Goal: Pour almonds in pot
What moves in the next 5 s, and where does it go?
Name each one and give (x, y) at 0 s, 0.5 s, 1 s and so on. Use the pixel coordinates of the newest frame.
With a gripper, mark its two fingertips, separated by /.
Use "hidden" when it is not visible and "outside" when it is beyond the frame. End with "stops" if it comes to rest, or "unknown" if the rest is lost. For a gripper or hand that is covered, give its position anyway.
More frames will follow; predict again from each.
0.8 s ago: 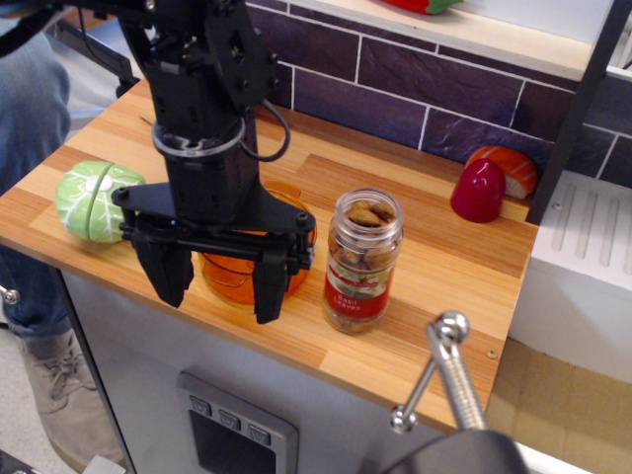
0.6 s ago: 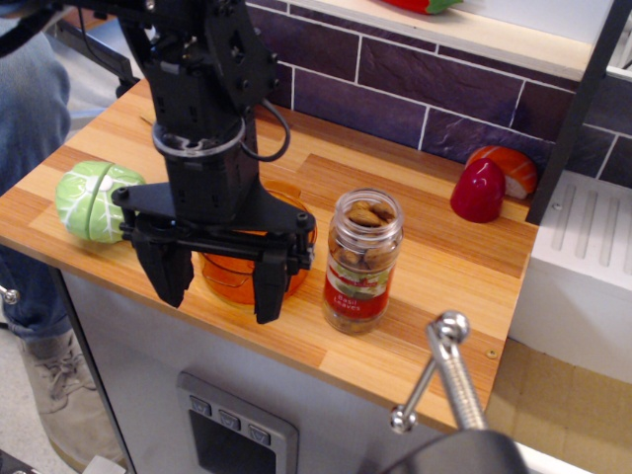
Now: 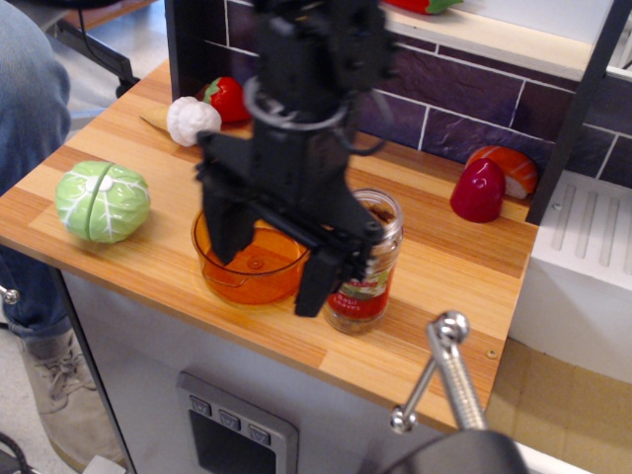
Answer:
clear jar of almonds with red label: (361, 263) (361, 263) (361, 263) (361, 263) (351, 265) (341, 262) (332, 259) (331, 259) (329, 246) (329, 224) (331, 218)
black robot gripper: (225, 262)/(306, 315) (336, 205)/(373, 287) (394, 205)/(401, 278) (412, 219)/(409, 280) (385, 247)/(378, 302) (355, 251)/(341, 305) (333, 244)/(317, 299) (338, 249)/(328, 299) (346, 238)/(340, 281) (348, 212)/(345, 253) (354, 203)/(354, 243)

